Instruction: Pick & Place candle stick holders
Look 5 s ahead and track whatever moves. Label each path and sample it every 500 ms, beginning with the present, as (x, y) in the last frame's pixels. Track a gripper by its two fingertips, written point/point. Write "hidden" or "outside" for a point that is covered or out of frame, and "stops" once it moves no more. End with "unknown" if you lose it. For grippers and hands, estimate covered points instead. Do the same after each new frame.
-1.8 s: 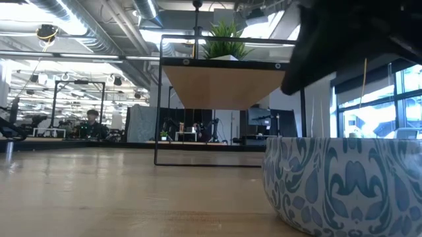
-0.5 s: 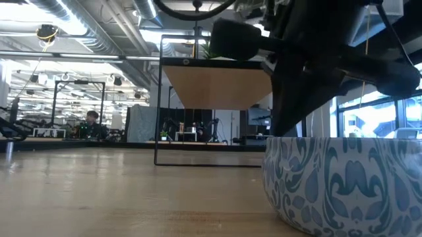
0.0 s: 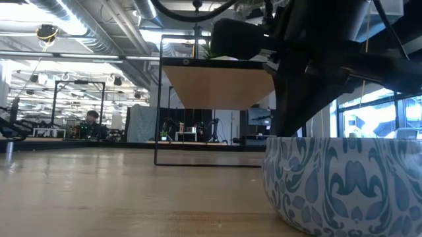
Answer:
robot's right gripper: (280, 136)/(281, 136) (301, 142)/(302, 142) (332, 125)/(333, 125) (371, 10)/(380, 19) outside (336, 73)/(399, 77) (337, 134)/(411, 129) (340, 179)/(419, 171) (329, 189)/(405, 181) (326, 183)/(399, 180) outside/(266, 24)

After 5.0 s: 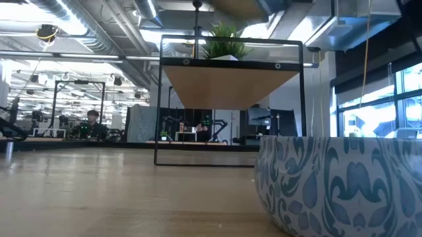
robot's right gripper: outside/(266, 24) outside outside outside outside outside outside outside outside outside outside

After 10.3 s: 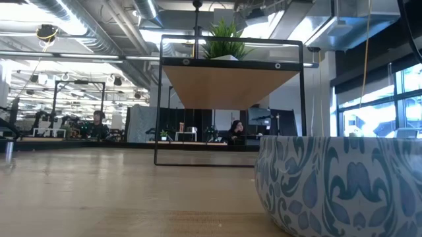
robot's right gripper: outside outside outside outside outside outside outside (231, 34)/(235, 44) (229, 55)/(233, 64) (241, 57)/(243, 66) (241, 66)/(243, 74)

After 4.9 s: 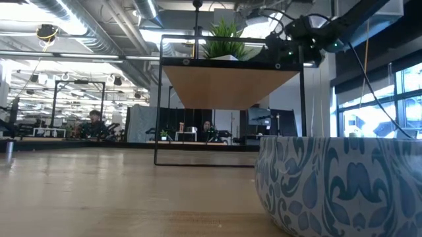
robot's left gripper: outside outside outside outside (137, 0)/outside (137, 2)/outside (135, 3)/outside (134, 4)/outside (134, 4)/outside (132, 1)/outside (119, 2)/outside
robot's right gripper: (241, 65)/(243, 73) (232, 83)/(236, 90) (227, 85)/(234, 91) (232, 83)/(235, 92) (233, 86)/(236, 95) (231, 93)/(235, 101) (228, 92)/(231, 100) (227, 91)/(230, 98) (230, 74)/(235, 81) (249, 45)/(252, 59) (261, 33)/(263, 55)

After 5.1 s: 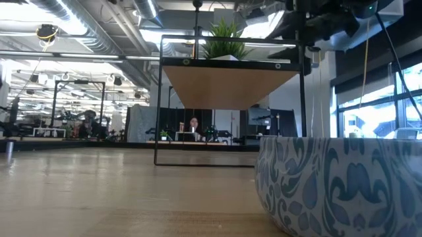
robot's left gripper: (116, 3)/(122, 1) (97, 1)/(98, 1) outside (181, 16)/(181, 16) (164, 24)/(164, 24) stops
robot's right gripper: (263, 39)/(266, 57) (261, 54)/(262, 54) (252, 62)/(252, 62) (259, 72)/(259, 72) (255, 78)/(255, 78) (248, 87)/(248, 87) (245, 92)/(245, 92) (243, 94)/(243, 94) (241, 98)/(242, 98) stops

